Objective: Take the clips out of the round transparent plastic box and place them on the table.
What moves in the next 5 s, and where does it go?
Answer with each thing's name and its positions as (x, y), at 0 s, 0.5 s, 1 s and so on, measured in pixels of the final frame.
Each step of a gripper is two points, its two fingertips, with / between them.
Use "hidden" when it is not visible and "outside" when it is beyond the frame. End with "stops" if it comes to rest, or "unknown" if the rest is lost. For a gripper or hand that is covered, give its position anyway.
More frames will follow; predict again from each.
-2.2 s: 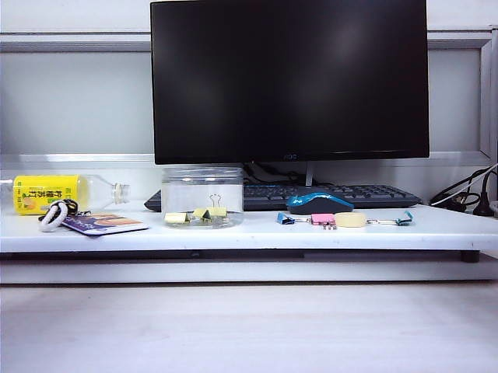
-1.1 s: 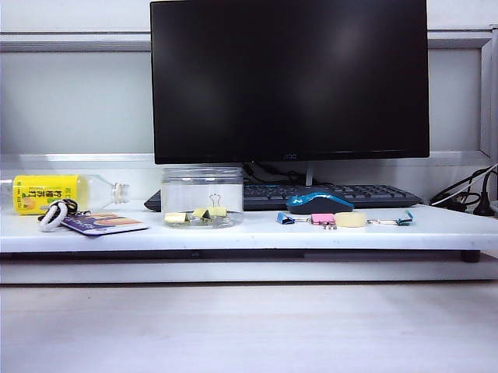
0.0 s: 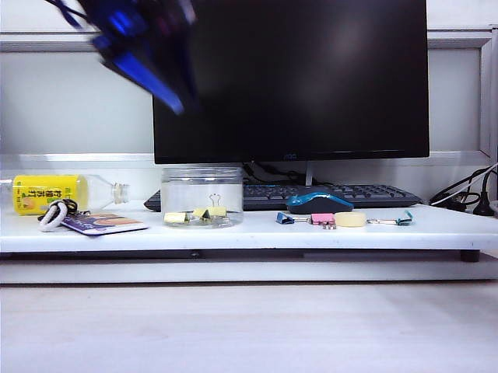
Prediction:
yellow binder clip: (217, 210) (217, 210) (217, 210) (217, 210) (217, 210) (217, 208) (216, 196) (215, 185) (191, 168) (137, 146) (138, 186)
robot's left gripper: (179, 107)/(196, 107) (191, 146)/(206, 153) (207, 155)/(223, 160) (202, 170)/(219, 175) (204, 190)/(222, 196) (218, 194)/(223, 196) (220, 195)/(221, 195) (214, 193)/(215, 194) (208, 142)/(209, 142) (136, 130)/(137, 130) (146, 178)/(148, 178)

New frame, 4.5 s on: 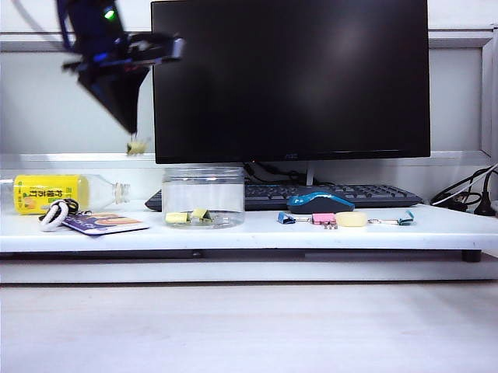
yellow binder clip: (136, 145) (138, 187) (138, 205) (137, 211) stops
robot's left gripper: (136, 130)/(137, 130) (146, 179)/(147, 179) (137, 185)/(151, 186) (184, 100)/(196, 95) (203, 177)/(216, 177) (208, 199)/(220, 201) (209, 214)/(221, 217) (219, 218)/(226, 220) (221, 203)/(226, 204) (211, 199)/(219, 201) (214, 209)/(225, 212)

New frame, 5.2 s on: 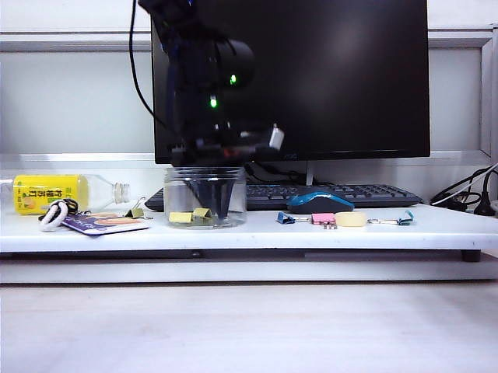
yellow binder clip: (203, 213) (207, 216) (203, 207) (210, 164) (245, 150) (268, 162) (282, 184) (277, 208) (270, 214) stops
robot's left gripper: (215, 214)/(226, 217) (223, 222)/(228, 223) (222, 218)/(224, 219) (217, 159)/(218, 159) (257, 139)/(259, 139) (288, 135)/(290, 135) (293, 171)/(295, 172) (291, 197)/(293, 198) (282, 197)/(288, 198) (275, 130)/(285, 131) (214, 134)/(225, 135)

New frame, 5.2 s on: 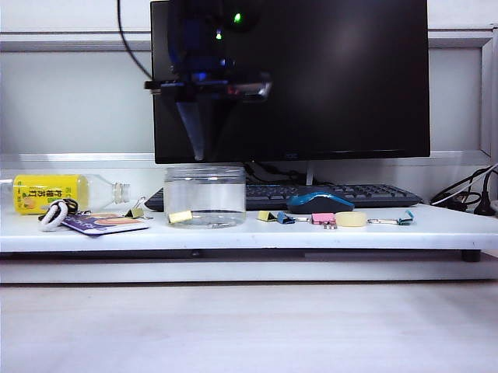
round transparent plastic box: (205, 197) (205, 197) (205, 197) (205, 197) (205, 197) (205, 197) (200, 198) (193, 198) (189, 198) (184, 198) (177, 199)
yellow binder clip: (181, 217) (181, 217) (181, 217) (181, 217) (181, 217) (181, 217) (174, 218) (167, 218) (162, 218) (159, 219) (152, 220)
robot's left gripper: (202, 156)/(213, 157) (191, 160)/(205, 160) (201, 163)/(216, 160) (204, 164)/(219, 162) (199, 174)/(216, 173) (193, 178)/(209, 177) (176, 196)/(192, 196) (173, 213)/(190, 214) (166, 214)/(180, 215) (160, 211)/(174, 213) (153, 224)/(167, 226)
robot's right gripper: outside outside (485, 4)/outside (438, 20)/(463, 44) (436, 17)/(463, 42) (436, 18)/(463, 43) (420, 13)/(446, 40) (419, 13)/(445, 40) (418, 16)/(444, 43) stops

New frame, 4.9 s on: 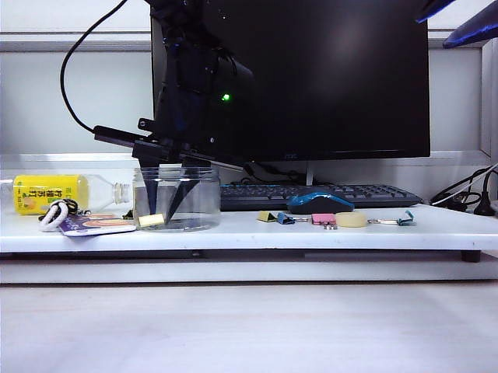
round transparent plastic box: (177, 199) (178, 199) (184, 198) (206, 197) (195, 197) stops
yellow binder clip: (152, 220) (153, 220) (160, 219) (184, 217) (174, 217) stops
robot's left gripper: (153, 224)/(167, 226) (169, 227)/(171, 227) (156, 225)/(166, 226) (203, 222)/(211, 222) (189, 194)/(197, 195) (188, 190)/(197, 190) (192, 186)/(199, 187) (193, 160)/(200, 161) (176, 160)/(182, 160) (173, 165)/(181, 166) (188, 162)/(195, 164)
robot's right gripper: (418, 18)/(444, 44) (417, 24)/(443, 49) (417, 24)/(443, 50) (417, 24)/(443, 50) (416, 29)/(442, 55) (416, 29)/(442, 55) (416, 29)/(442, 55) (418, 41)/(445, 65) outside/(410, 32) outside/(412, 35) outside/(412, 35)

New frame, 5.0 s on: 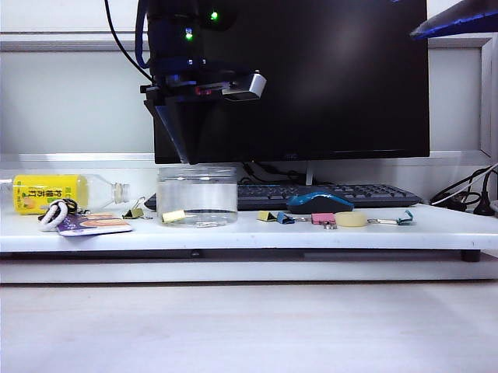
round transparent plastic box: (197, 197) (197, 197) (197, 197) (197, 197) (187, 198) (169, 198) (159, 199) (167, 198) (179, 198) (183, 197) (184, 197)
yellow binder clip: (174, 216) (174, 216) (174, 216) (173, 216) (163, 217) (145, 219) (135, 219) (143, 218) (156, 217) (159, 217) (160, 217)
purple card with lanyard: (85, 221) (85, 221) (85, 221) (85, 221) (85, 221) (81, 221) (70, 222) stops
robot's left gripper: (188, 162)/(195, 164) (196, 173)/(207, 173) (177, 185)/(201, 185) (170, 186)/(194, 186) (160, 203)/(185, 203) (135, 206)/(160, 208) (129, 215)/(153, 217) (133, 218)/(156, 220) (167, 217)/(189, 215) (178, 207)/(200, 206) (161, 191)/(184, 194)
robot's right gripper: outside/(412, 35) (390, 10)/(410, 47) (390, 10)/(410, 47) (388, 5)/(407, 42) (387, 2)/(406, 40) (387, 2)/(406, 40) (387, 2)/(406, 40) (387, 2)/(406, 40) (387, 3)/(405, 40) (386, 13)/(405, 50) (387, 15)/(406, 52)

